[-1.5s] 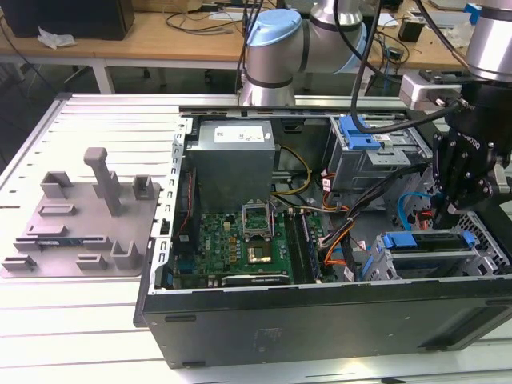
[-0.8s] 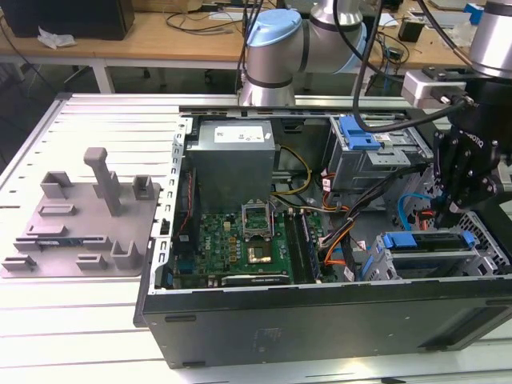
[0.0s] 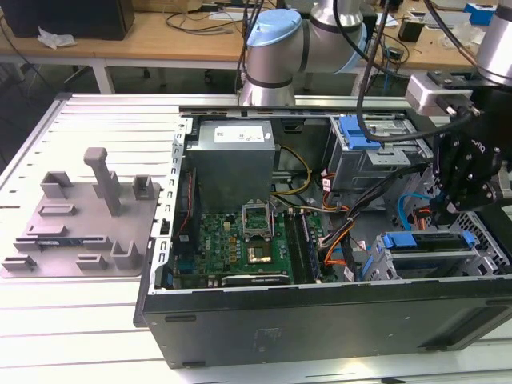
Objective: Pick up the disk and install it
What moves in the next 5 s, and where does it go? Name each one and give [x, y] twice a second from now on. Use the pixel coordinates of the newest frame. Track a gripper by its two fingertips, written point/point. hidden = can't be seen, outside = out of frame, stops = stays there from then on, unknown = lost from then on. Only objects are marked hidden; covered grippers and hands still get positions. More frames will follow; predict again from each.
gripper: [442, 215]/[445, 219] [443, 216]/[445, 220] [443, 216]/[446, 220] [444, 216]/[446, 220] [446, 216]/[448, 220] [447, 217]/[449, 222] [448, 221]/[450, 225] stops

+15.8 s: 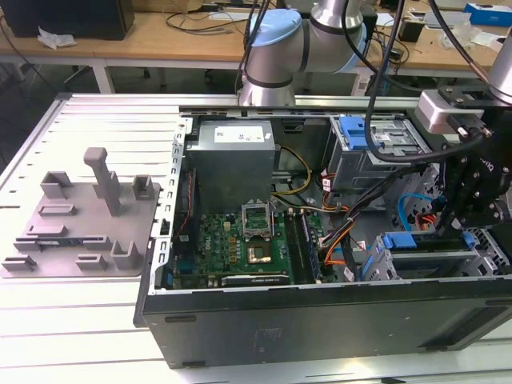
gripper: [446, 230]/[448, 234] [445, 231]/[447, 235] [444, 230]/[447, 234] [443, 229]/[446, 235] [443, 220]/[452, 237] [451, 210]/[461, 226] [457, 201]/[468, 218] [457, 201]/[468, 218] [457, 201]/[468, 218] [457, 201]/[468, 218] [451, 193]/[462, 208]

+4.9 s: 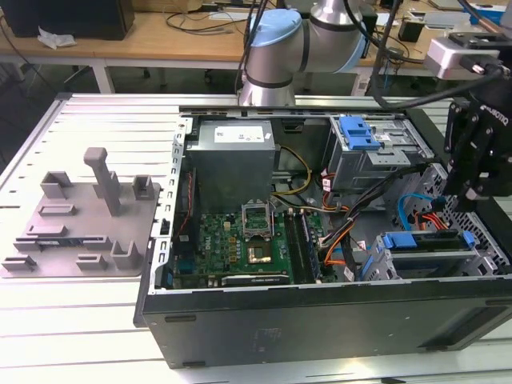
gripper: [452, 194]/[463, 209] [446, 190]/[457, 204] [441, 184]/[451, 199] [437, 187]/[448, 201] [439, 189]/[450, 203] [439, 191]/[450, 205] [439, 191]/[450, 205] [439, 191]/[450, 205] [438, 193]/[449, 207] [439, 196]/[450, 209] [441, 198]/[448, 207]

